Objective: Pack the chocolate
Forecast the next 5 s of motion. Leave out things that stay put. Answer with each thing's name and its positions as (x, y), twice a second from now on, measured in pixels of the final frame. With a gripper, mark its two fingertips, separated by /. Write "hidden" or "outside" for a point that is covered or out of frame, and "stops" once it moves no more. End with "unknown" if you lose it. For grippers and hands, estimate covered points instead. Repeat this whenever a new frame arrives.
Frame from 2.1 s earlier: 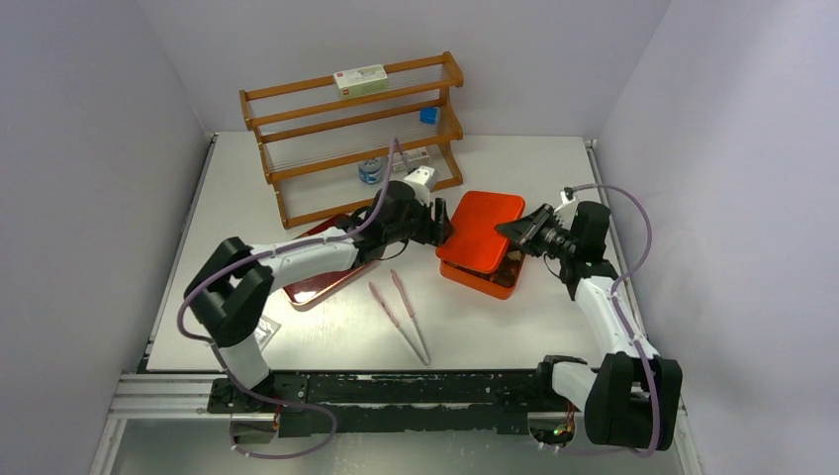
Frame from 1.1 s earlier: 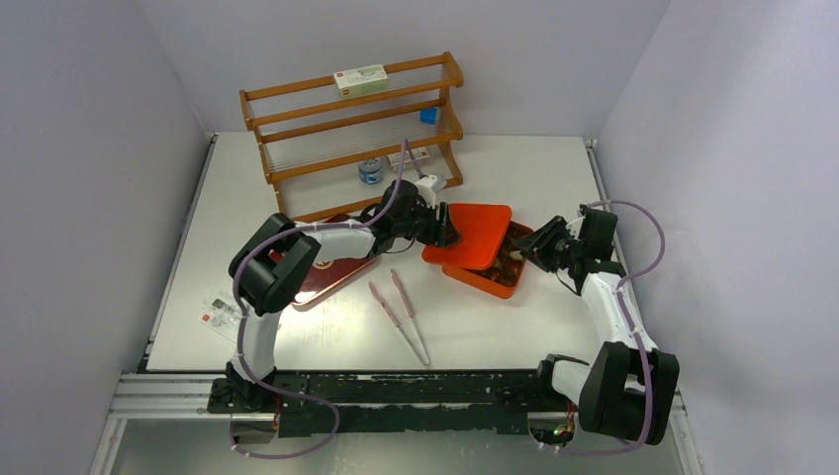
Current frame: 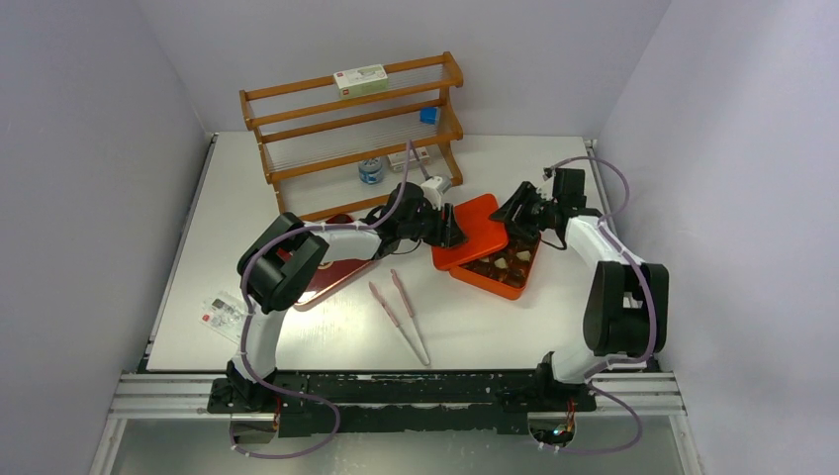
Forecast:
orange lid: (469, 232) (470, 236) (480, 243) (487, 242) (491, 234) (491, 237) (494, 249) (497, 250) (499, 248) (500, 242) (492, 234)
orange box of chocolates: (494, 257) (494, 257) (494, 257) (494, 257) (494, 257) (495, 257) (496, 255) (497, 254) (498, 253) (499, 246) (492, 238)
robot's left gripper: (457, 237)/(468, 242) (446, 229)/(462, 234) (439, 211)/(459, 216) (439, 227)/(459, 231) (444, 229)/(462, 232) (452, 233)/(464, 234) (458, 232)/(465, 234) (467, 225)/(472, 227) (472, 216)/(479, 218) (471, 211)/(483, 214) (443, 219)/(458, 221)
robot's right gripper: (491, 217)/(501, 226) (492, 232)/(494, 233) (513, 237)/(514, 238) (516, 238)/(517, 239) (523, 226)/(523, 227) (525, 233)/(525, 234) (533, 243)/(538, 254) (538, 255)/(548, 267) (540, 247)/(546, 254) (538, 232)/(546, 241) (506, 208)/(515, 212)

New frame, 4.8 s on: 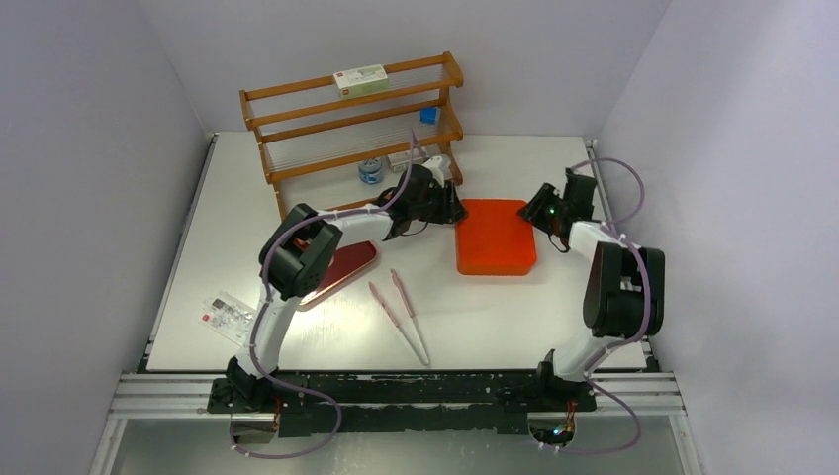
orange lid: (496, 235) (483, 231) stops
orange box of chocolates: (496, 239) (483, 235) stops
robot's left gripper: (458, 215)/(469, 217) (449, 179)/(469, 187) (446, 188)/(464, 201) (448, 194)/(463, 207) (438, 210)/(451, 219) (437, 230)/(453, 237) (440, 207)/(458, 216) (442, 219)/(455, 226) (440, 221)/(455, 228) (441, 222)/(453, 227) (445, 225)/(456, 229)
robot's right gripper: (519, 214)/(529, 220) (497, 204)/(518, 208) (510, 194)/(535, 218) (496, 250)/(507, 272) (511, 241)/(513, 244) (512, 228)/(521, 234) (508, 229)/(516, 234) (508, 231)/(513, 235) (512, 227)/(517, 231) (520, 216)/(530, 222) (506, 250)/(506, 250)

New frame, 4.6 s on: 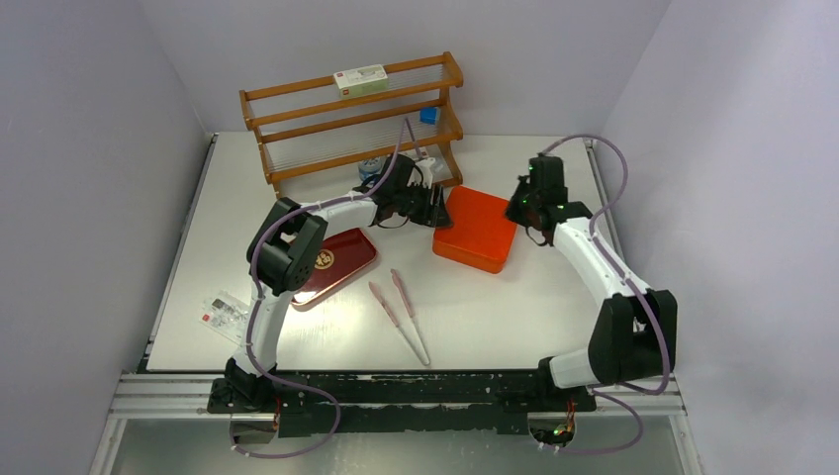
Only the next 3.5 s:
robot's left gripper: (442, 223)/(453, 227) (447, 226)/(457, 230) (457, 191)/(463, 193) (462, 202)/(464, 202) (451, 182)/(462, 185) (396, 182)/(424, 199) (339, 234)/(369, 252) (339, 236)/(370, 253)
robot's right gripper: (507, 212)/(507, 212) (507, 250)/(507, 250) (516, 200)/(516, 200) (518, 205)/(518, 205) (511, 189)/(524, 194) (491, 212)/(524, 220) (487, 229)/(518, 232) (488, 233)/(518, 234)

